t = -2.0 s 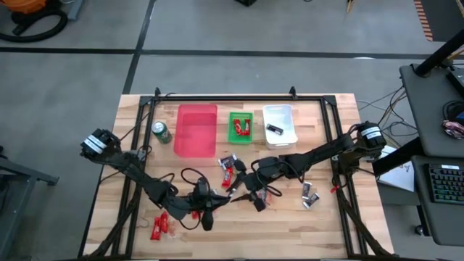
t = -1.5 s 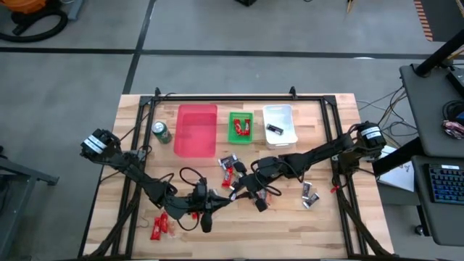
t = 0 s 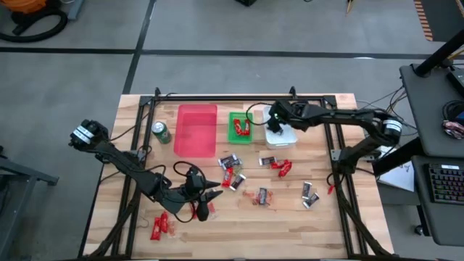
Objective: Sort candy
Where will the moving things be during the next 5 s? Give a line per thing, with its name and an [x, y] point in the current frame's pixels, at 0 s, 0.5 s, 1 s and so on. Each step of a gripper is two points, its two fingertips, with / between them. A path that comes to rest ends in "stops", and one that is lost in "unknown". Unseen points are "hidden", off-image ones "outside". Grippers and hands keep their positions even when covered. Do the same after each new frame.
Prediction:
robot's left gripper: [221, 185]/[223, 191] [221, 185]/[222, 191] [213, 188]/[216, 193] [196, 186]/[200, 188] [196, 184]/[201, 186] [196, 185]/[200, 186] [198, 186]/[198, 186] [200, 167]/[200, 167] [199, 125]/[199, 125] [197, 122]/[197, 122] [195, 122]/[197, 125]
robot's right gripper: [283, 113]/[284, 112] [279, 116]/[283, 112] [270, 129]/[274, 125] [264, 144]/[267, 139] [264, 144]/[267, 139] [263, 144]/[266, 139] [263, 144]/[266, 139] [264, 144]/[266, 139] [264, 144]/[267, 139] [265, 140]/[268, 135] [263, 145]/[266, 141]

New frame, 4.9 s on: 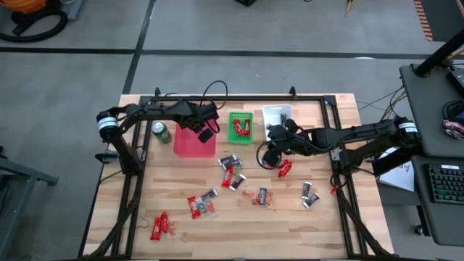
red candy bar: [285, 169] [285, 169] [285, 169] [285, 169] [285, 169] [284, 173] [259, 155] [241, 130] [239, 119] stops
robot's left gripper: [196, 123]/[197, 124] [198, 128]/[202, 134] [216, 157]/[218, 164] [216, 165]/[218, 172] [216, 165]/[218, 172] [216, 165]/[217, 172] [213, 166]/[215, 172] [206, 167]/[208, 174] [198, 167]/[200, 173] [197, 172]/[199, 178] [196, 185]/[198, 192]
robot's right gripper: [264, 143]/[267, 138] [268, 165]/[270, 161] [292, 163]/[296, 160] [292, 167]/[292, 161] [292, 170]/[291, 164] [291, 171]/[291, 171] [256, 160]/[256, 160] [242, 121]/[242, 121] [243, 117]/[246, 114] [237, 125]/[240, 119] [236, 152]/[238, 145]

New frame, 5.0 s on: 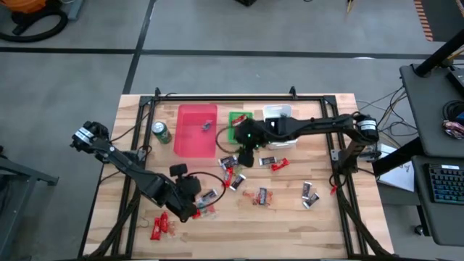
brown and silver chocolate bar: [209, 195] [209, 195] [209, 195] [208, 194] [205, 188] [205, 186] [205, 188] [204, 187] [204, 185] [204, 183] [210, 184]
robot's left gripper: [196, 185]/[198, 192] [207, 186]/[209, 192] [209, 185]/[212, 193] [208, 186]/[212, 194] [207, 184]/[207, 185] [206, 183]/[207, 185] [202, 185]/[203, 187] [203, 186]/[206, 193] [202, 186]/[204, 190] [204, 182]/[205, 182] [212, 186]/[212, 186]
robot's right gripper: [236, 152]/[238, 145] [237, 175]/[237, 166] [235, 179]/[234, 170] [237, 179]/[237, 171] [237, 180]/[236, 171] [236, 180]/[235, 171] [236, 181]/[235, 173] [236, 181]/[235, 173] [236, 181]/[235, 173] [225, 190]/[223, 182] [218, 188]/[216, 179]

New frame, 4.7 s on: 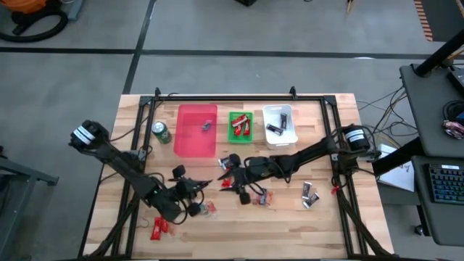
brown and silver chocolate bar: [207, 183] [212, 184] [216, 184] [215, 183] hidden hidden hidden hidden [274, 120] stops
robot's left gripper: [207, 183]/[207, 184] [215, 185]/[215, 185] [216, 184]/[216, 185] [214, 180]/[216, 186] [212, 177]/[215, 184] [212, 177]/[215, 184] [212, 177]/[215, 184] [212, 176]/[215, 182] [216, 175]/[221, 183] [221, 174]/[226, 181] [226, 173]/[231, 180]
robot's right gripper: [219, 189]/[218, 180] [218, 188]/[216, 179] [217, 184]/[217, 183] [221, 177]/[221, 177] [262, 122]/[262, 121] [276, 116]/[276, 116] [275, 116]/[279, 113] [269, 121]/[272, 118] [263, 145]/[265, 141] stops

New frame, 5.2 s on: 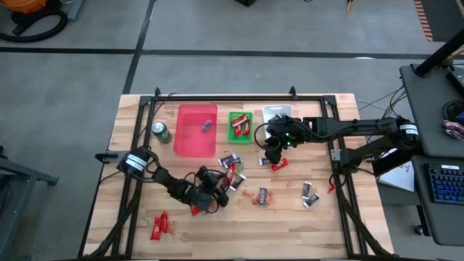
red candy bar: [229, 175] [232, 175] [235, 176] [239, 175] [242, 173] [246, 172] [247, 169] [247, 155] [251, 132] [249, 128] [241, 127]
robot's left gripper: [226, 175]/[230, 179] [229, 181]/[229, 182] [232, 180]/[232, 180] [241, 178]/[241, 178] [244, 174]/[244, 174] [248, 172]/[248, 173] [248, 172]/[248, 174] [240, 165]/[244, 171] [228, 159]/[231, 165] [209, 149]/[212, 155] [205, 147]/[209, 152]
robot's right gripper: [263, 146]/[265, 142] [263, 147]/[265, 143] [251, 161]/[252, 156] [250, 166]/[249, 160] [250, 168]/[249, 161] [250, 169]/[250, 164] [250, 167]/[250, 167] [250, 145]/[250, 144] [254, 129]/[254, 129] [253, 126]/[253, 126] [241, 123]/[241, 123]

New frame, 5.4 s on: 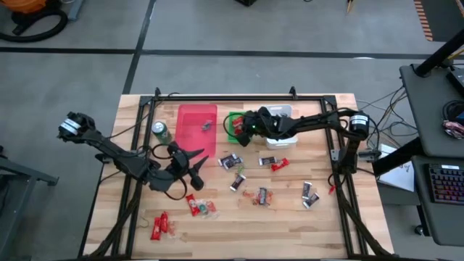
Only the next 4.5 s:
red candy bar: [164, 222] [164, 222] [164, 222] [164, 222] [164, 222] hidden hidden hidden [192, 194] [204, 192]
robot's left gripper: [205, 151]/[208, 156] [208, 161]/[211, 167] [205, 191]/[206, 196] [185, 215]/[187, 218] [167, 222]/[171, 224] [160, 215]/[164, 218] [160, 211]/[165, 214] [167, 212]/[168, 212] [189, 192]/[189, 192] [210, 186]/[210, 186]
robot's right gripper: [241, 125]/[244, 121] [239, 120]/[244, 114] [234, 136]/[237, 130] [233, 143]/[235, 137] [232, 143]/[234, 137] [231, 145]/[233, 138] [231, 147]/[232, 140] [231, 148]/[232, 142] [237, 150]/[238, 144] [236, 171]/[236, 165]

